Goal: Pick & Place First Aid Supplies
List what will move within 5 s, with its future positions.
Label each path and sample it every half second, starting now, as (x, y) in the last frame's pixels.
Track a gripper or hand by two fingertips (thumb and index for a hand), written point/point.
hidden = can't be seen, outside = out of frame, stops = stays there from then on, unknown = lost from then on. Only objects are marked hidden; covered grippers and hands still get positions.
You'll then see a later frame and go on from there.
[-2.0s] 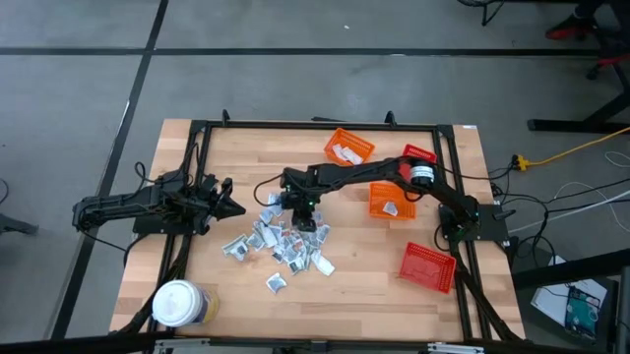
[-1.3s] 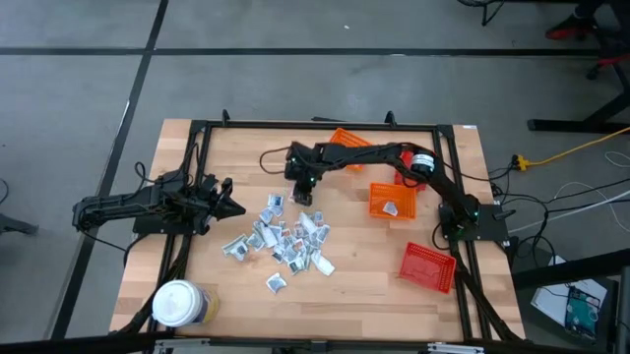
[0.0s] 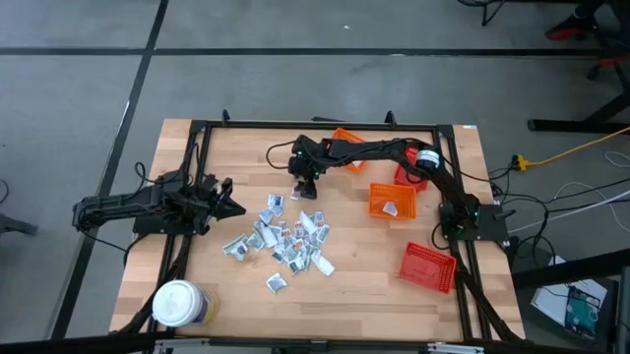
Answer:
small white sachet with red print: (295, 192) (295, 194) (295, 196) (296, 198) (306, 198) (322, 197) (353, 171) (379, 163) (397, 165) (413, 166) (413, 167)
robot's right gripper: (294, 190)/(295, 179) (293, 190)/(293, 184) (294, 188)/(294, 188) (293, 188)/(293, 188) (304, 190)/(304, 189) (322, 184)/(322, 184) (352, 158)/(352, 157) (382, 149)/(382, 149) (408, 160)/(408, 160) (421, 155)/(421, 154) (418, 157)/(423, 152)

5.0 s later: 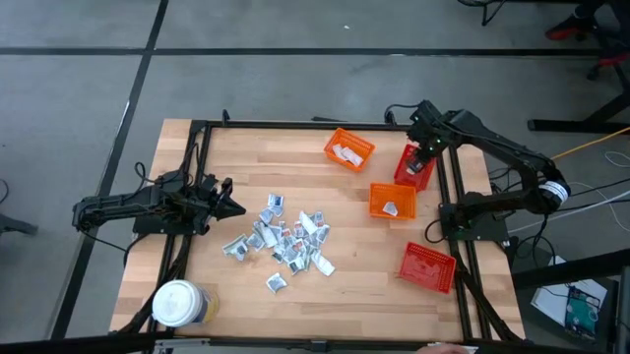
robot's right gripper: (418, 157)/(423, 152) (397, 147)/(406, 138) (367, 159)/(371, 147) (355, 208)/(351, 195) (348, 249)/(344, 240) (338, 265)/(337, 256) (327, 261)/(324, 249) (325, 280)/(319, 269) (327, 282)/(322, 271) (324, 273)/(320, 262) (324, 264)/(323, 260)

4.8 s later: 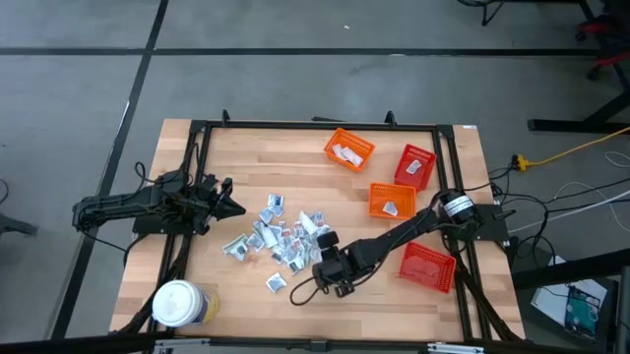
long white bandage packet: (322, 263) hidden hidden hidden hidden hidden hidden (331, 162) (341, 149) (347, 152) (348, 152)
human hand: outside outside outside outside outside outside outside outside (357, 343)/(355, 331) (357, 339)/(354, 328) (344, 352)/(340, 347)
robot's right gripper: (324, 266)/(322, 258) (325, 265)/(325, 265) (321, 287)/(321, 287) (320, 289)/(320, 289) (324, 265)/(324, 265) (321, 231)/(321, 231) (321, 191)/(321, 191) (329, 159)/(329, 159) (342, 143)/(342, 143) (342, 145)/(343, 142) (326, 157)/(329, 149)

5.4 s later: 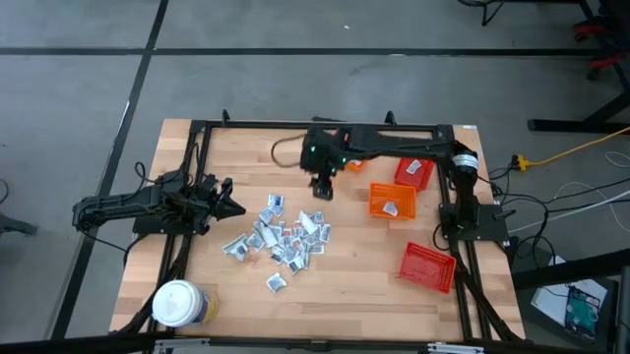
robot's right gripper: (310, 185)/(311, 174) (297, 229)/(296, 216) (304, 269)/(299, 256) (297, 271)/(293, 258) (300, 279)/(295, 267) (295, 271)/(294, 265) (295, 270)/(295, 269) (290, 271)/(290, 270) (310, 272)/(310, 272) (338, 266)/(338, 265) (364, 253)/(364, 253)

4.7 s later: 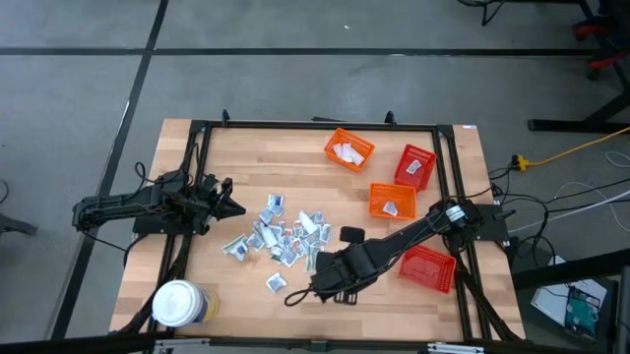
orange plastic basket: (393, 202) (393, 202) (393, 202) (393, 202) (393, 202) (393, 202) (393, 202) (394, 198) (381, 204) (375, 206) (371, 206)
robot's right gripper: (343, 262)/(343, 261) (378, 251)/(378, 251) (410, 265)/(410, 265) (402, 256)/(402, 256) (365, 238)/(365, 238) (354, 243)/(355, 241) (377, 222)/(379, 210) (382, 213)/(384, 202) (369, 213)/(370, 211) (349, 197)/(349, 197) (364, 221)/(366, 212)

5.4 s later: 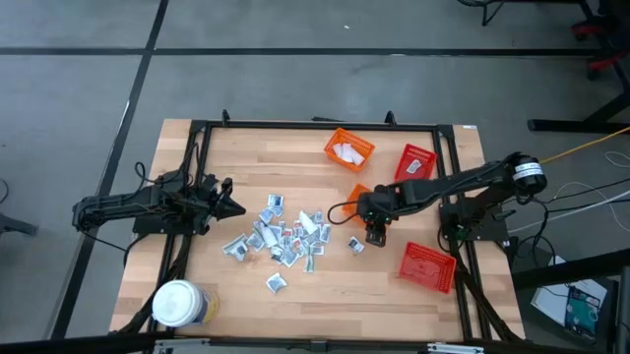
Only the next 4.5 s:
orange plastic basket: (368, 206) (364, 206) (344, 207) (347, 187) (349, 200) (350, 213) stops
robot's right gripper: (365, 228)/(367, 217) (366, 224)/(366, 222) (351, 215)/(351, 215) (362, 199)/(362, 198) (362, 204)/(362, 203) (365, 222)/(365, 222) (370, 232)/(365, 220) (356, 213)/(357, 202) (356, 215)/(357, 205) (353, 217)/(353, 211)

